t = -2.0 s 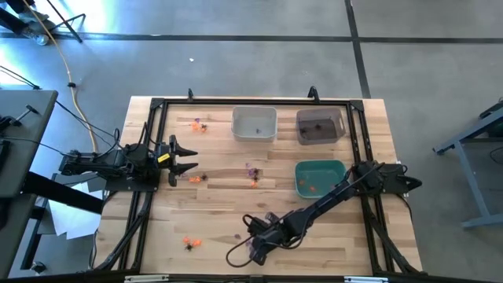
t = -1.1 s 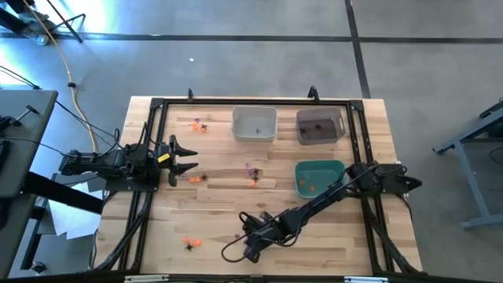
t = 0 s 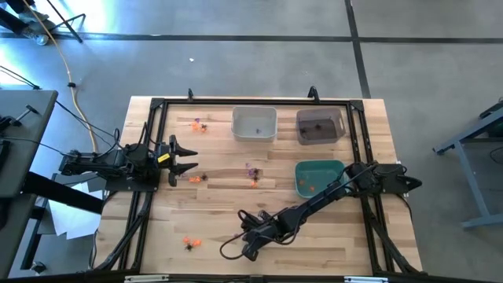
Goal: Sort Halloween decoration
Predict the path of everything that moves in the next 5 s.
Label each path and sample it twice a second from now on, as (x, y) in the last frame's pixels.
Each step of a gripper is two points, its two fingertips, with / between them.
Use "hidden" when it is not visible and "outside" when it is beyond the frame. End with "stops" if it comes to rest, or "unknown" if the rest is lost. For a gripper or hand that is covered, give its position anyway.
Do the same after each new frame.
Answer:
purple toy spider: (248, 244) hidden hidden hidden hidden (247, 130) stops
robot's right gripper: (244, 240)/(245, 239) (250, 224)/(250, 223) (255, 160)/(255, 159) (259, 126)/(260, 125) (257, 129)/(261, 124) (255, 165)/(258, 160) (245, 210)/(248, 205) (239, 235)/(241, 230) (238, 237)/(240, 232) (238, 237)/(240, 231) (234, 237)/(235, 232)

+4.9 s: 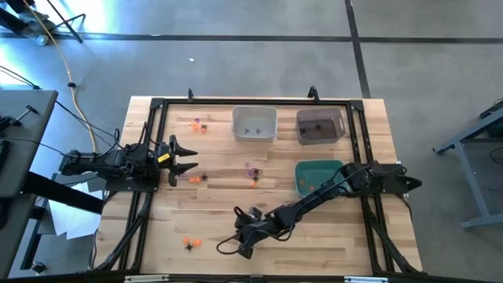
purple toy spider: (237, 236) hidden hidden hidden hidden hidden (255, 130) stops
robot's right gripper: (234, 238)/(236, 232) (234, 234)/(234, 233) (232, 234)/(233, 233) (241, 207)/(242, 207) (260, 149)/(260, 148) (269, 120)/(269, 119) (263, 123)/(266, 118) (265, 140)/(269, 134) (265, 192)/(270, 186) (252, 239)/(257, 234) (250, 252)/(254, 247)

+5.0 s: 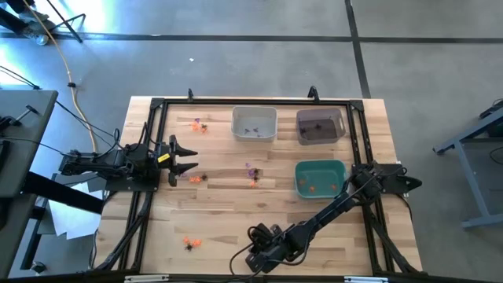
robot's right gripper: (250, 252)/(254, 247) (251, 249)/(255, 244) (248, 242)/(252, 238) (250, 241)/(251, 240) (250, 240)/(250, 240) (254, 223)/(254, 223) (258, 168)/(258, 168) (264, 127)/(264, 127) (263, 126)/(267, 122) (257, 156)/(261, 151) (248, 168)/(252, 164)

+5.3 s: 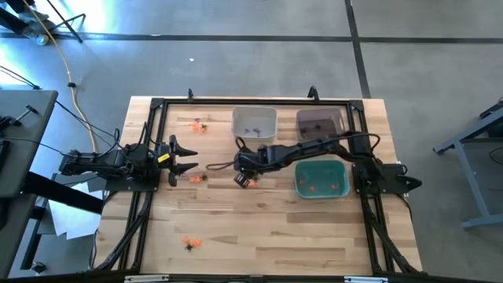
robot's right gripper: (243, 170)/(246, 165) (246, 169)/(249, 164) (242, 169)/(245, 165) (244, 168)/(245, 167) (244, 168)/(244, 167) (243, 167)/(243, 167) (243, 168)/(243, 168) (243, 161)/(243, 161) (250, 149)/(250, 149) (256, 125)/(257, 125) (258, 122)/(259, 120)

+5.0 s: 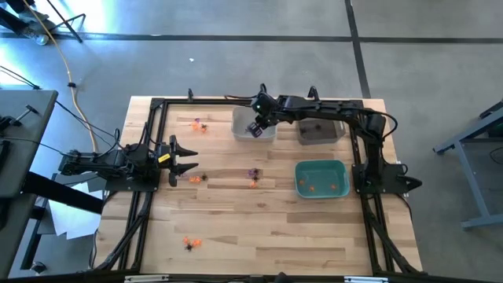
purple toy spider: (254, 171) (254, 171) hidden hidden (210, 131) (209, 126) (208, 119) stops
robot's right gripper: (258, 122)/(259, 120) (258, 127)/(262, 124) (253, 165)/(255, 161) (250, 172)/(252, 168) (250, 174)/(253, 170) (249, 173)/(252, 169) (251, 170)/(251, 170) (252, 169)/(252, 169) (252, 162)/(252, 162) (256, 145)/(256, 145) (261, 119)/(261, 119)

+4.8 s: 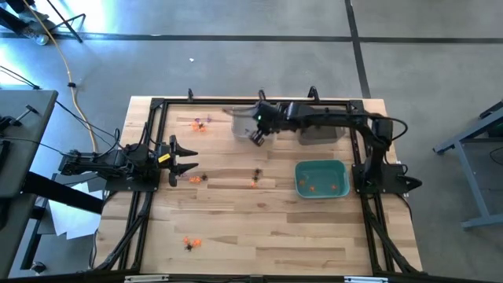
robot's right gripper: (260, 127)/(260, 127) (264, 119)/(264, 119) (263, 125)/(263, 125) (262, 125)/(263, 124) (260, 127)/(263, 124) (258, 137)/(262, 133) (258, 161)/(262, 156) (259, 166)/(262, 162) (256, 175)/(259, 171) stops

